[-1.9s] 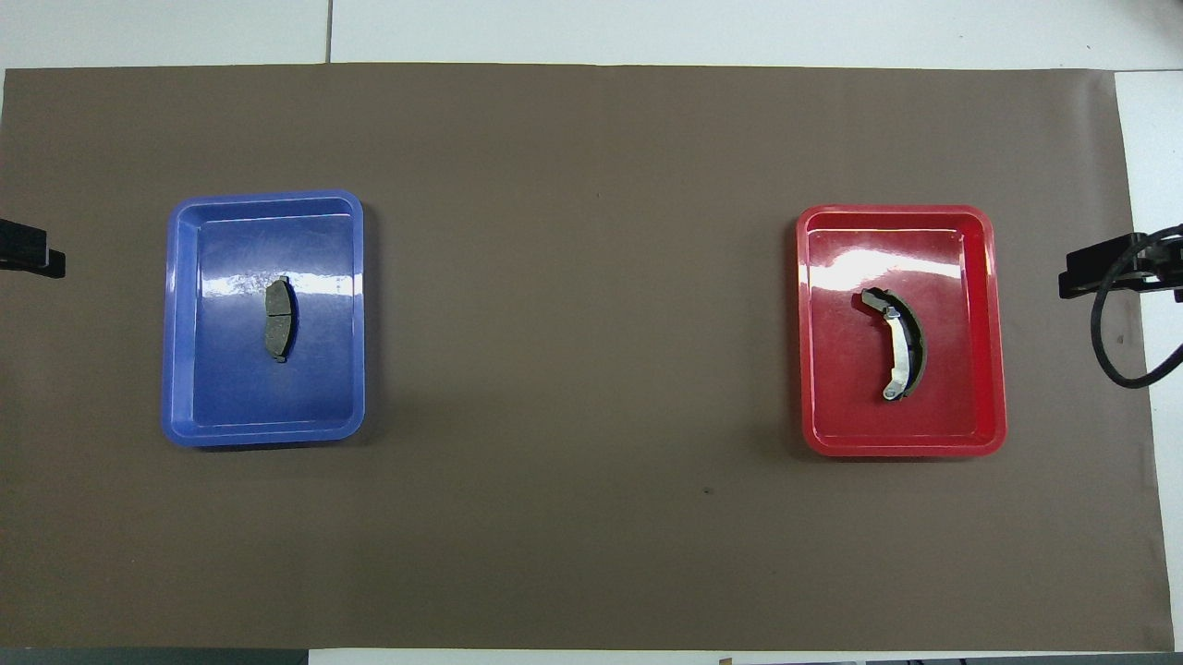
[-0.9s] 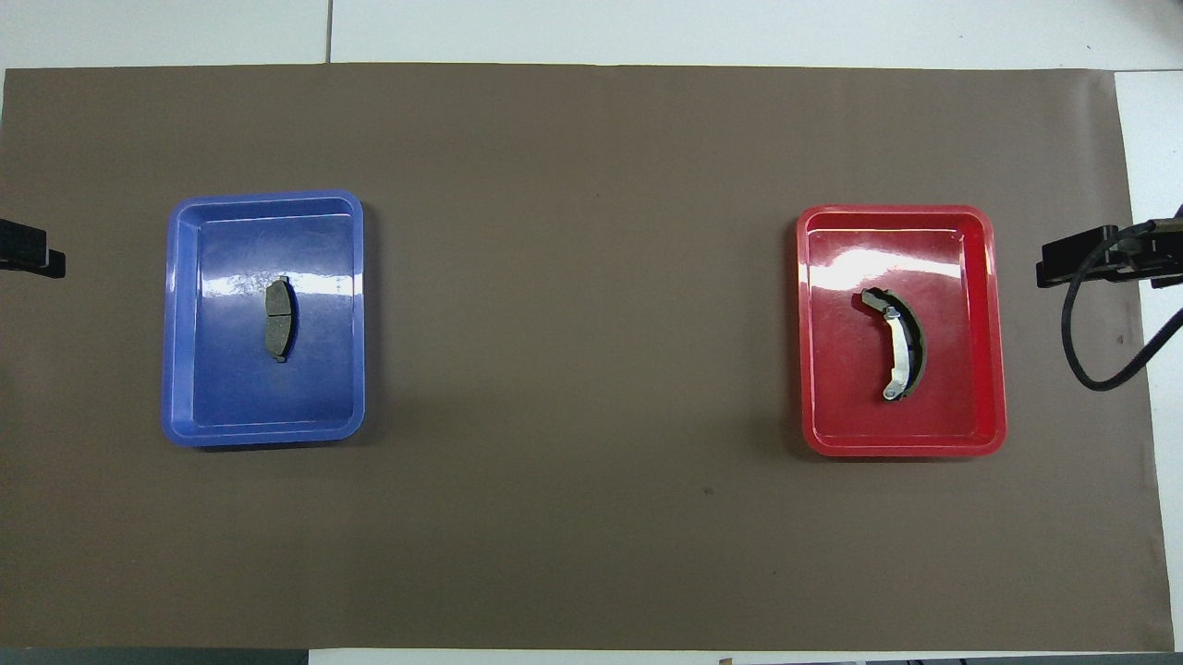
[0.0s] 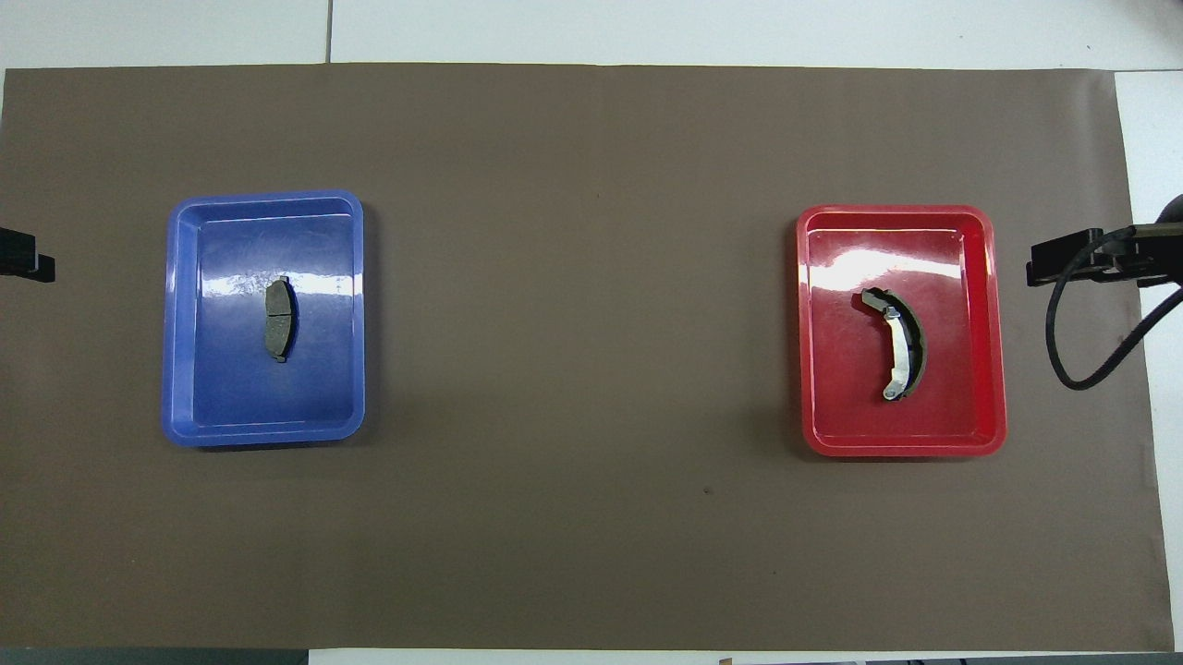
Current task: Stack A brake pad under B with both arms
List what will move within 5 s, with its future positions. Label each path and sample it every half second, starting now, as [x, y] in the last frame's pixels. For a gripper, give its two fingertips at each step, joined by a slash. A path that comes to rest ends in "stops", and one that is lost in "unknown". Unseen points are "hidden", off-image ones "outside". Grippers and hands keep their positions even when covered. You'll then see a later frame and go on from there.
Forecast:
flat dark brake pad: [279, 320] [279, 320] [279, 320] [279, 320] [278, 316] [275, 304] [351, 295] [475, 303] [534, 318] stops
curved silver-black brake shoe: [895, 344] [895, 344] [895, 344] [895, 344] [895, 344] [895, 344] [896, 344] [897, 338] [898, 329] [887, 326] [788, 308]
left gripper: [54, 260]/[54, 279] [156, 264]/[156, 281] [267, 271]/[267, 288] [281, 299]/[291, 310] [265, 307]/[299, 307] [262, 296]/[293, 296] [338, 288]/[369, 288] [463, 296]/[493, 296] [520, 311]/[554, 312] [502, 281]/[535, 280] [347, 252]/[376, 255]
right gripper: [1028, 266]/[1028, 284] [1028, 273]/[1029, 291] [1013, 282]/[1014, 301] [919, 302]/[928, 316] [886, 333]/[913, 334] [888, 339]/[917, 339] [892, 342]/[919, 342] [896, 335]/[920, 335] [898, 325]/[920, 325] [887, 322]/[909, 322] [787, 303]/[810, 303]

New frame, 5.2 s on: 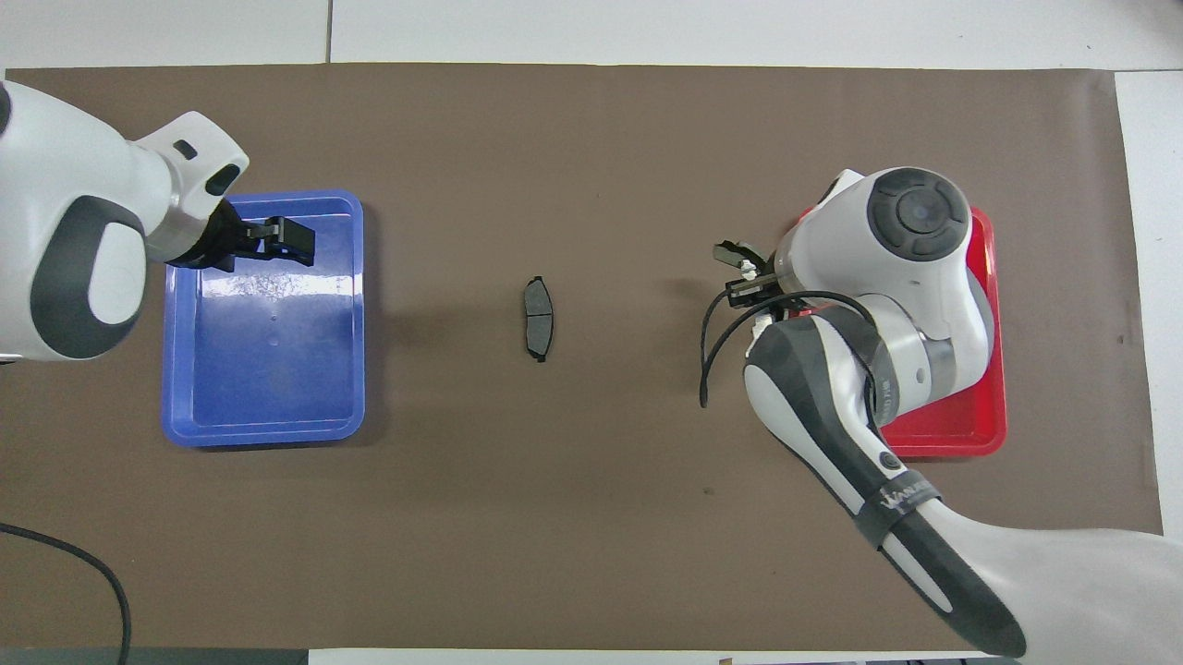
curved silver-black brake shoe: [747, 301] [624, 302] [573, 310] [553, 323] [543, 327] stops
left gripper: [283, 244]/[311, 249] [157, 247]/[162, 267] [49, 276]/[43, 294] [42, 281]/[37, 299] [41, 282]/[36, 301] [44, 289]/[38, 308] [57, 298]/[51, 317] [54, 304]/[49, 324] [55, 296]/[52, 316] [54, 284]/[51, 304] [52, 272]/[50, 293]
right gripper: [745, 296]/[769, 296] [621, 296]/[645, 296] [569, 306]/[593, 306] [545, 320]/[569, 321] [535, 323]/[559, 325] [532, 323]/[556, 325] [532, 323]/[557, 325] [534, 318]/[563, 320] [543, 303]/[576, 307] [681, 243]/[706, 252] [822, 181]/[837, 197]

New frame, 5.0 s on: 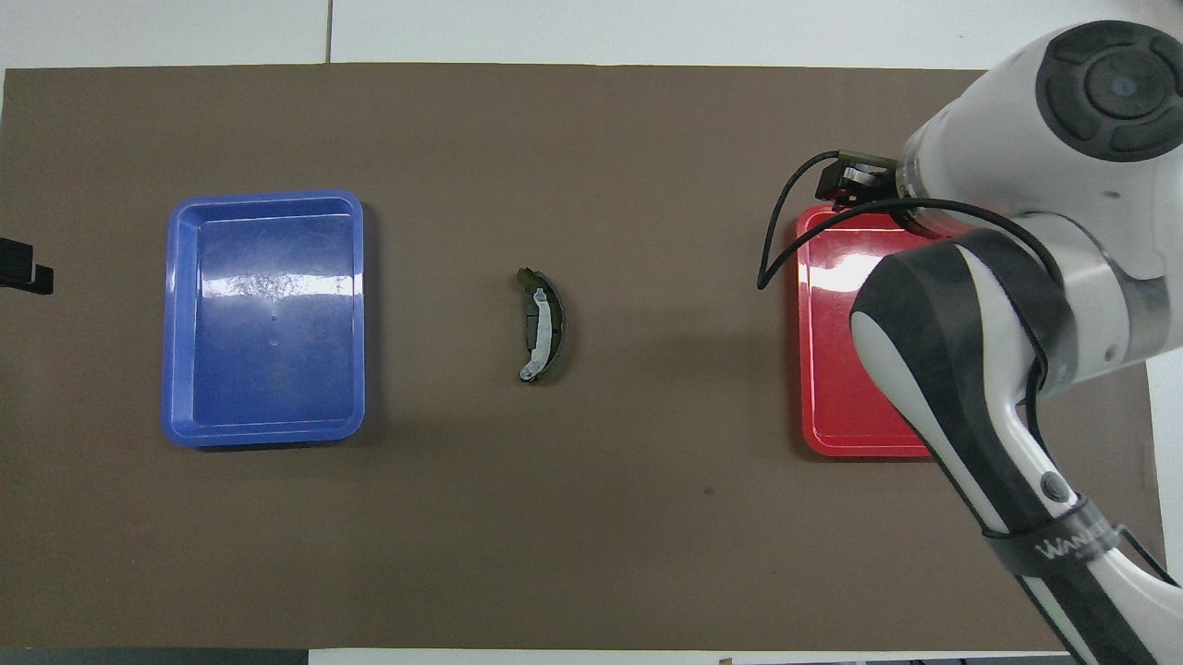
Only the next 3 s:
right gripper: [830, 177]/[845, 194] [972, 222]/[977, 242] [1049, 268]/[1049, 287] [1046, 282]/[1046, 300] [1044, 283]/[1045, 302] [1044, 282]/[1045, 301] [1041, 275]/[1041, 294]

